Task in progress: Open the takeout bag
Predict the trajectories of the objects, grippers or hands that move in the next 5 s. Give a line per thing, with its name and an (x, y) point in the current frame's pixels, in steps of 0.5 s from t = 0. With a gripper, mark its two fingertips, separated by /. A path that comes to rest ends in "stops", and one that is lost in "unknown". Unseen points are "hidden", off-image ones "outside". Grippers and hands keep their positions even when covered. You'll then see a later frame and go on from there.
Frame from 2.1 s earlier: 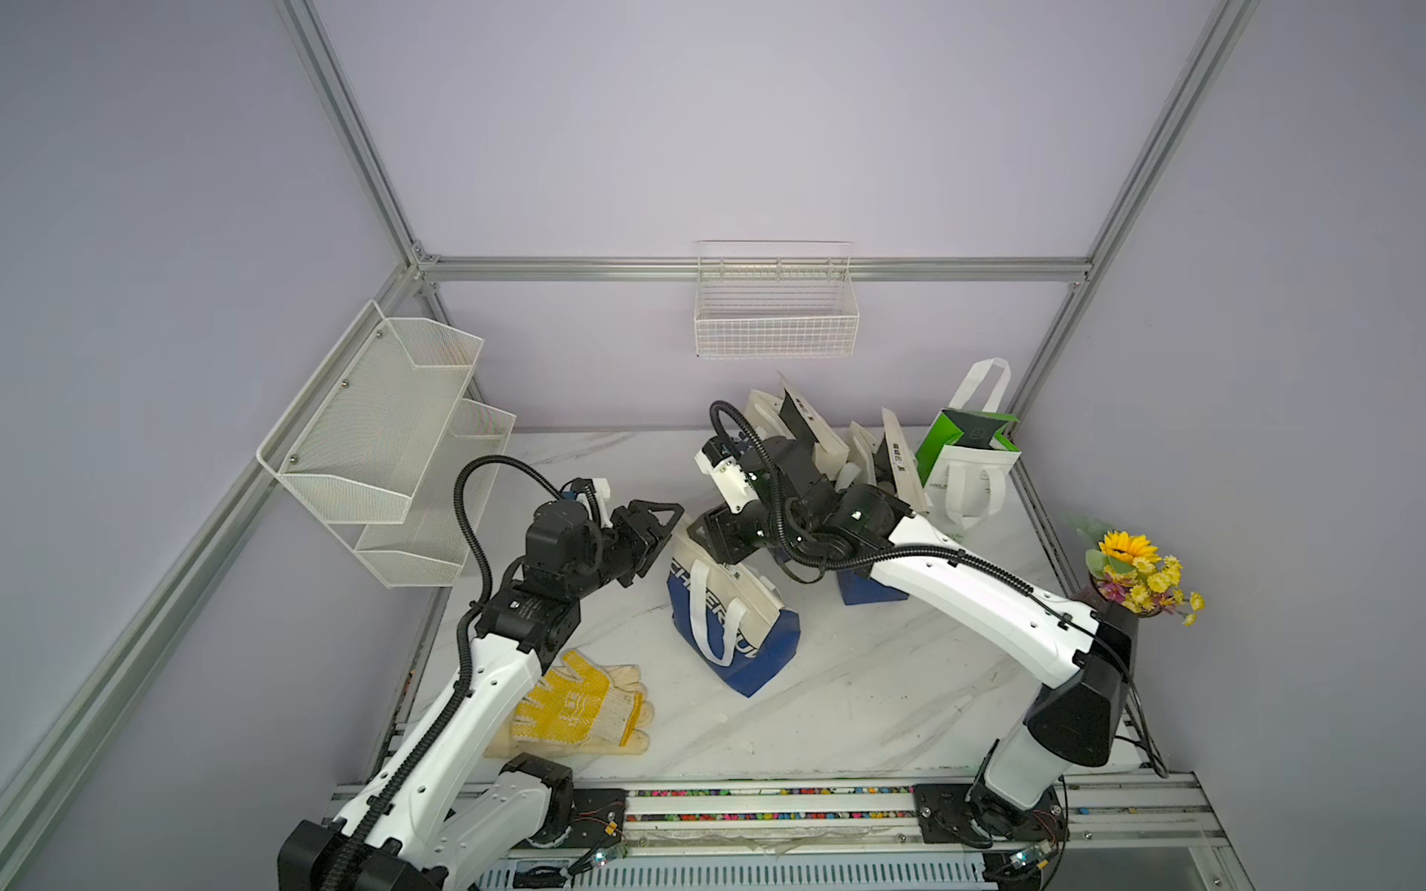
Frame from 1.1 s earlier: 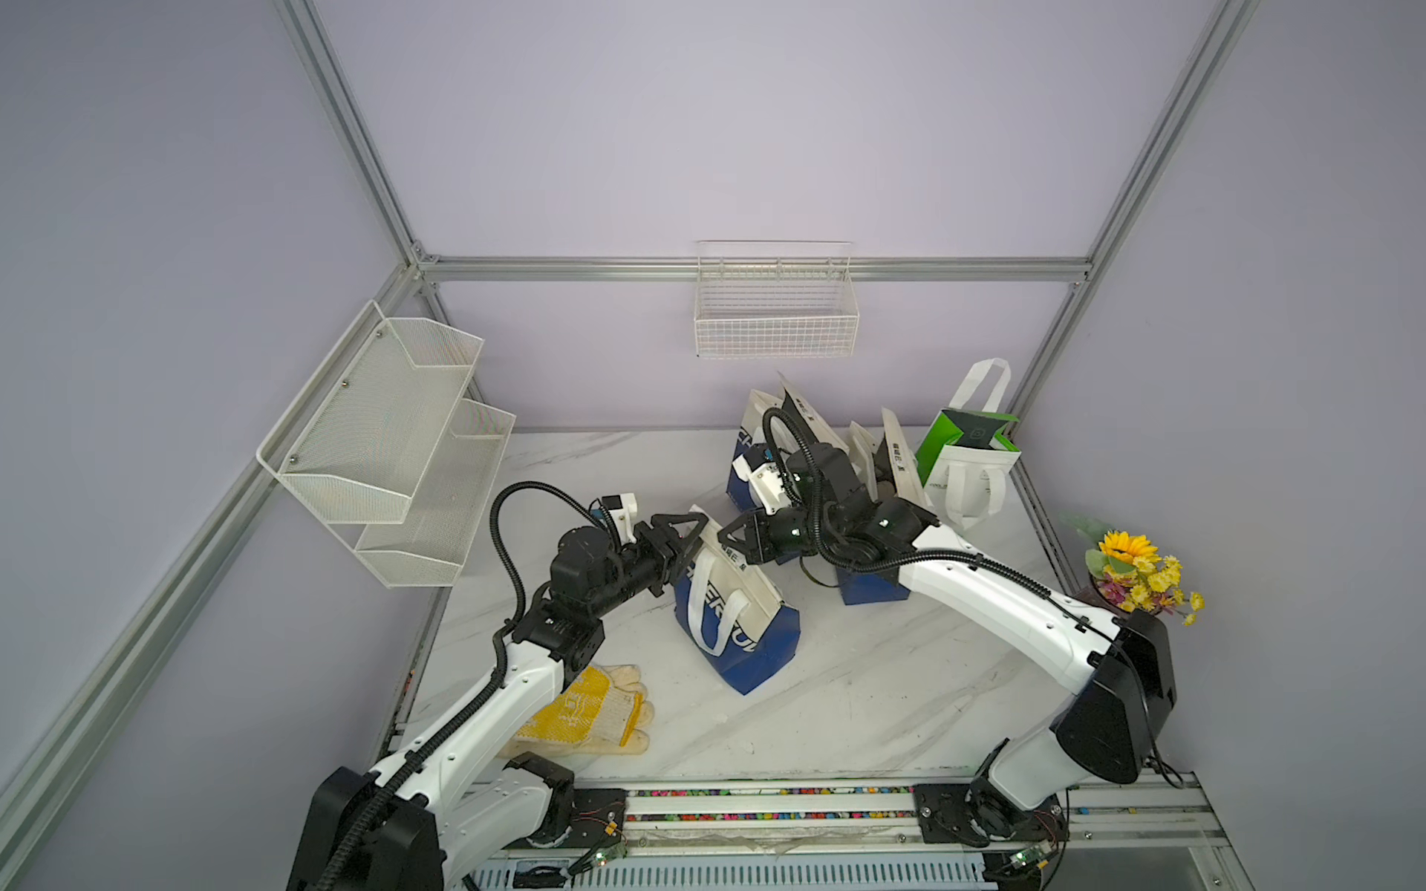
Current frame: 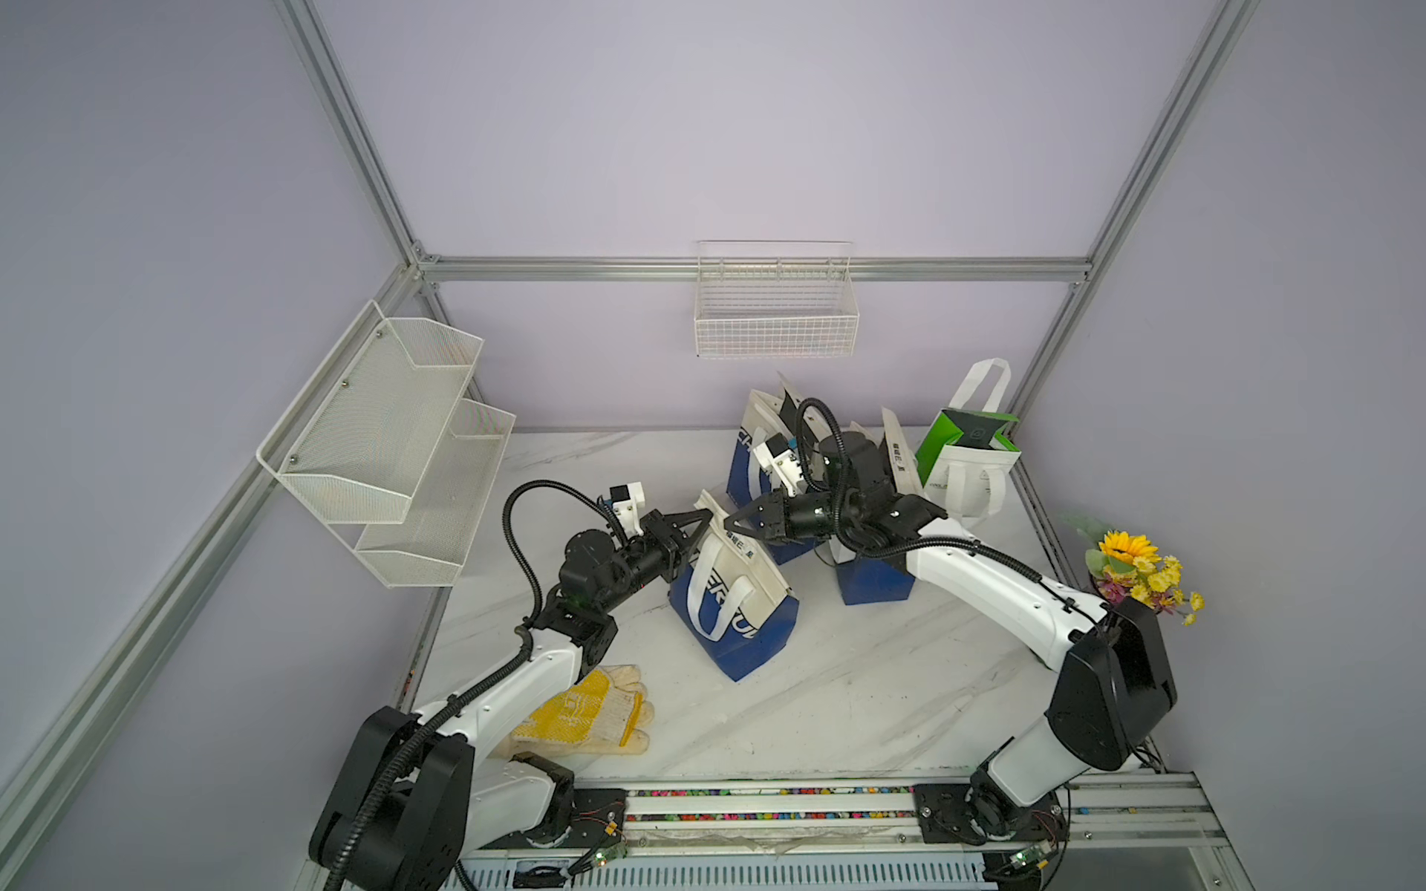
blue and white takeout bag: (733, 593) (740, 610) (728, 610) (716, 610) (709, 607) stops
robot's left gripper: (712, 515)/(712, 515) (704, 536)/(705, 536) (685, 542)/(685, 541) (676, 548)/(676, 548) (663, 553)/(663, 552) (656, 545)/(656, 544) (653, 545)/(653, 545) (663, 541)/(667, 526) (680, 544)/(691, 515) (671, 565)/(692, 529) (697, 572)/(718, 543)
robot's right gripper: (724, 526)/(725, 527) (699, 540)/(735, 521) (687, 584)/(725, 553) (707, 568)/(742, 543) (699, 568)/(743, 534) (686, 587)/(724, 553) (706, 561)/(714, 554) (719, 543)/(720, 542) (712, 558)/(737, 540) (723, 523)/(754, 509) (718, 543)/(739, 535)

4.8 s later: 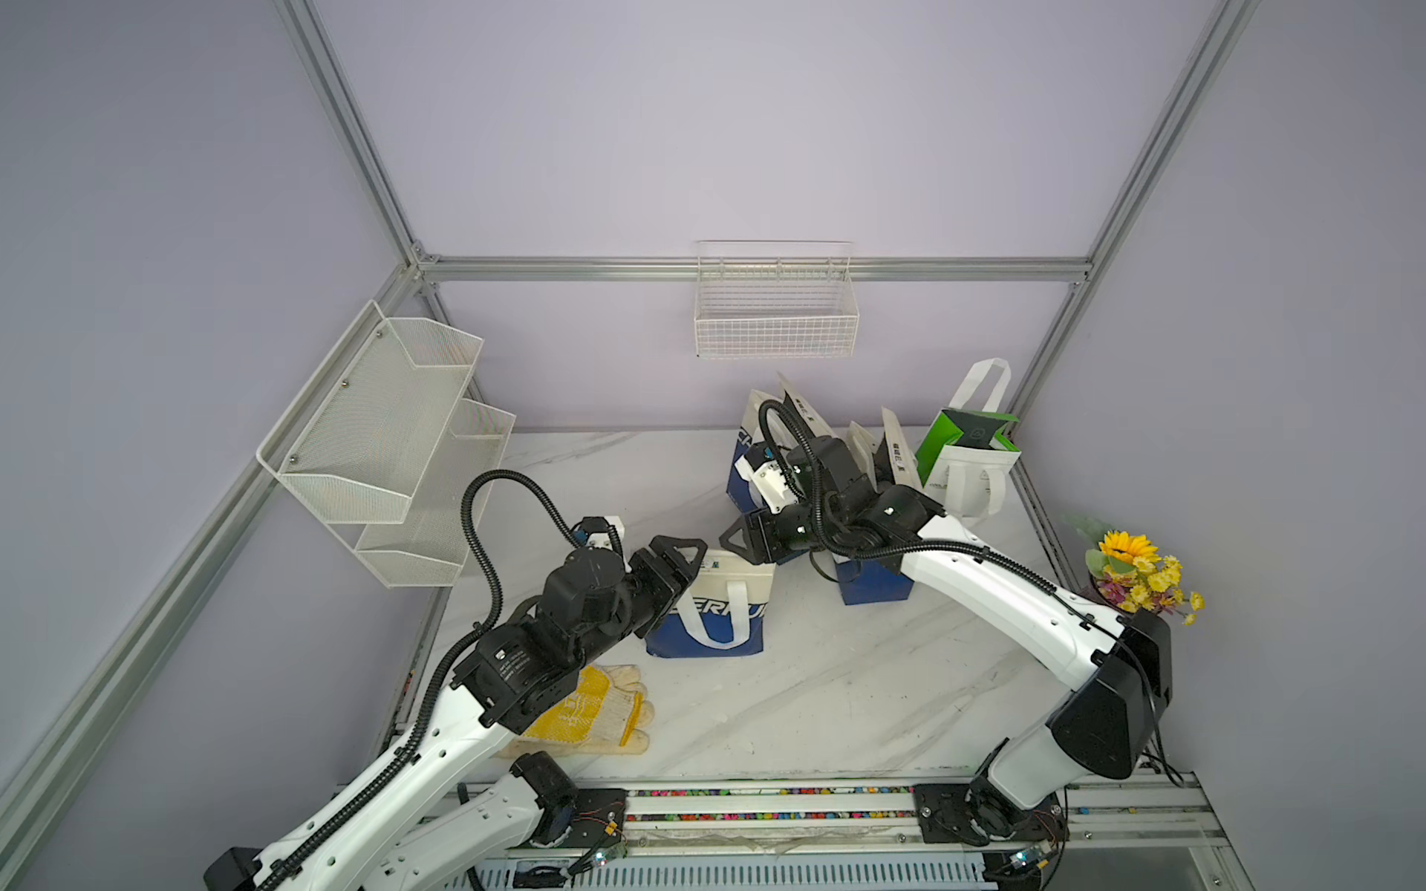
robot's left gripper: (682, 577)/(705, 545) (700, 571)/(720, 541) (695, 578)/(713, 547) (697, 568)/(710, 542) (700, 561)/(707, 542) (716, 547)/(720, 538) (724, 540)/(725, 539) (716, 542)/(716, 542) (717, 542)/(717, 542) (716, 536)/(716, 535) (712, 530)/(712, 530)
robot's right gripper: (721, 543)/(743, 533) (716, 544)/(737, 537) (715, 545)/(734, 540) (720, 546)/(722, 546) (727, 546)/(728, 546) (732, 546)/(733, 547) (735, 543)/(736, 543) (747, 555)/(790, 532) (717, 585)/(771, 548) (743, 549)/(787, 531) (751, 542)/(804, 513)

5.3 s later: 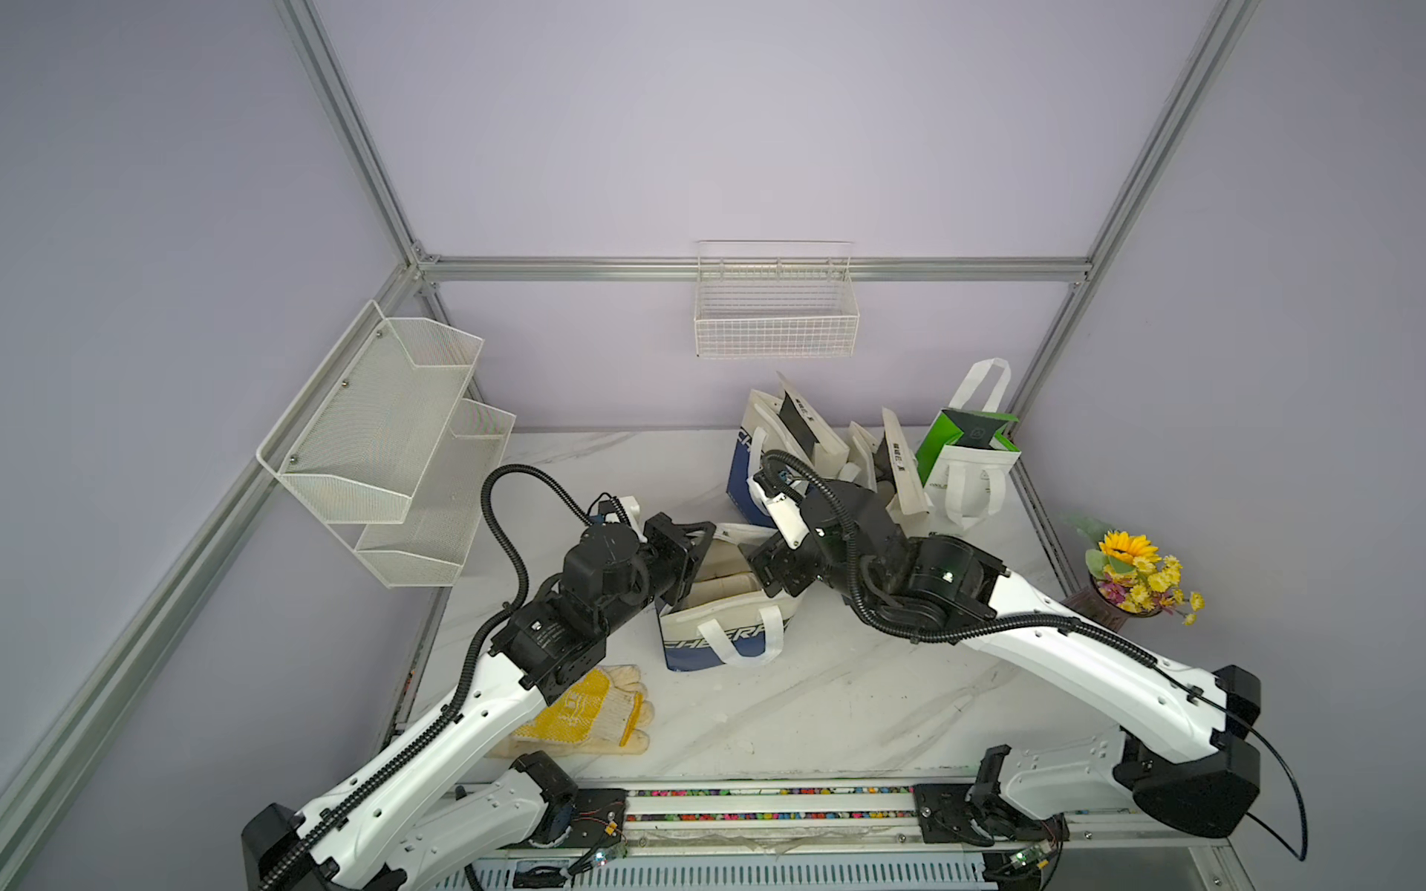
blue and white takeout bag: (724, 599) (718, 602) (713, 600) (711, 589) (712, 582) (712, 579) (702, 568) (673, 542) (671, 522) (672, 505) (673, 499)
robot's left gripper: (713, 526)/(713, 526) (706, 528)/(707, 527) (689, 532)/(697, 514) (597, 556)/(648, 526) (654, 600)/(715, 592) (683, 607)/(727, 605) (680, 602)/(682, 602) (615, 548)/(625, 545) (604, 533)/(640, 520) (623, 549)/(661, 534) (613, 554)/(657, 536)
robot's right gripper: (741, 548)/(790, 508) (723, 551)/(755, 512) (726, 531)/(727, 529) (716, 505)/(718, 504) (699, 498)/(700, 498) (703, 498)/(704, 497) (709, 493)/(710, 493) (714, 478)/(716, 478) (716, 460)/(718, 460) (710, 447)/(731, 448) (710, 441)/(741, 440)

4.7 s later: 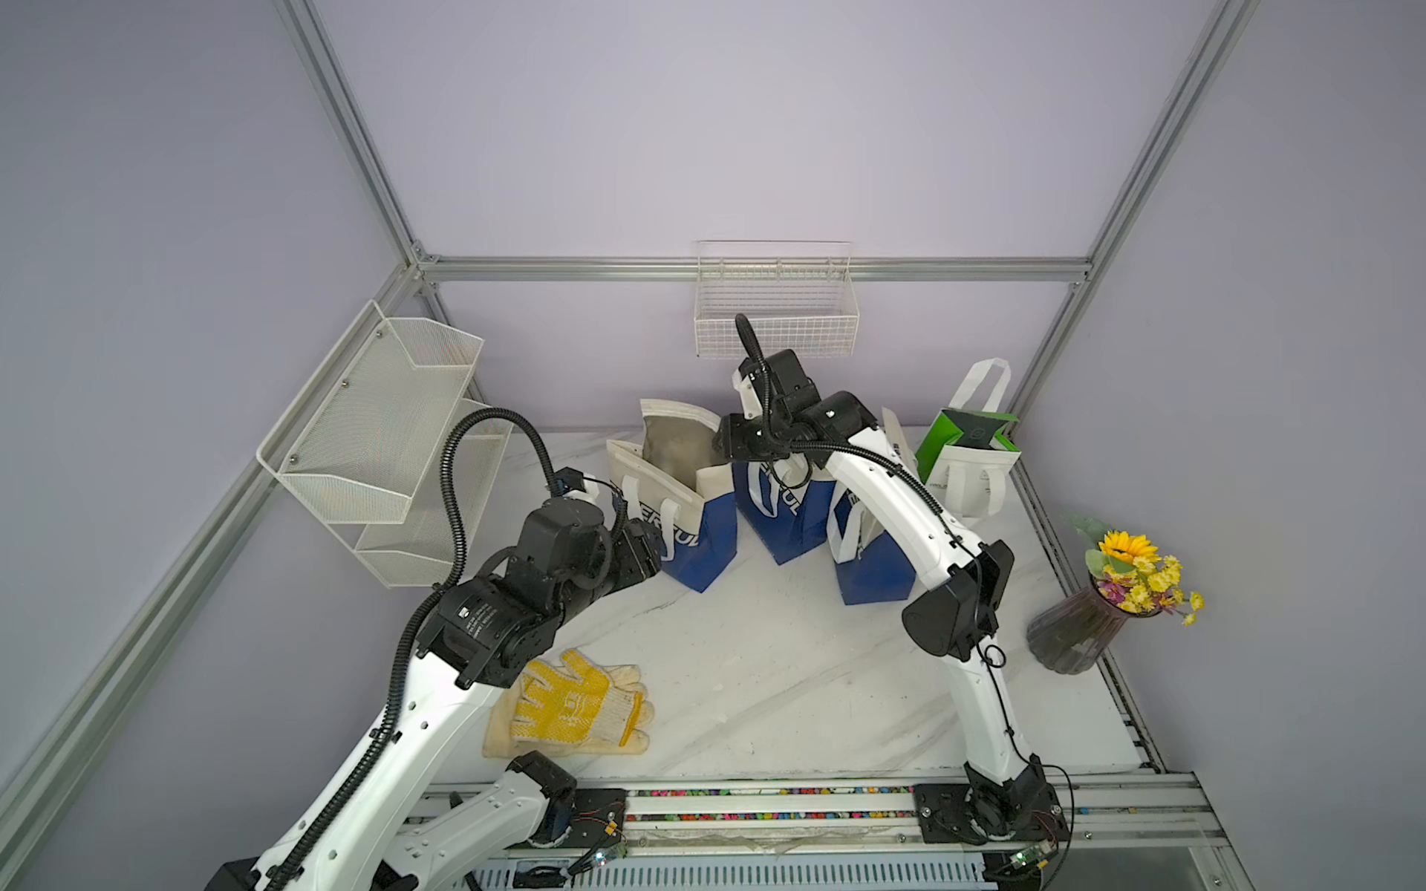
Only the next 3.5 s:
robot's left gripper: (621, 549)/(660, 533) (606, 553)/(652, 532) (557, 544)/(618, 518) (511, 563)/(576, 538) (500, 601)/(557, 576) (501, 572)/(557, 552) (528, 561)/(582, 551) (543, 553)/(598, 548)
robot's right gripper: (713, 444)/(736, 445) (714, 434)/(745, 431) (785, 486)/(843, 468) (913, 543)/(978, 562) (958, 575)/(1009, 606) (939, 532)/(989, 550) (910, 530)/(958, 537) (908, 530)/(957, 536)

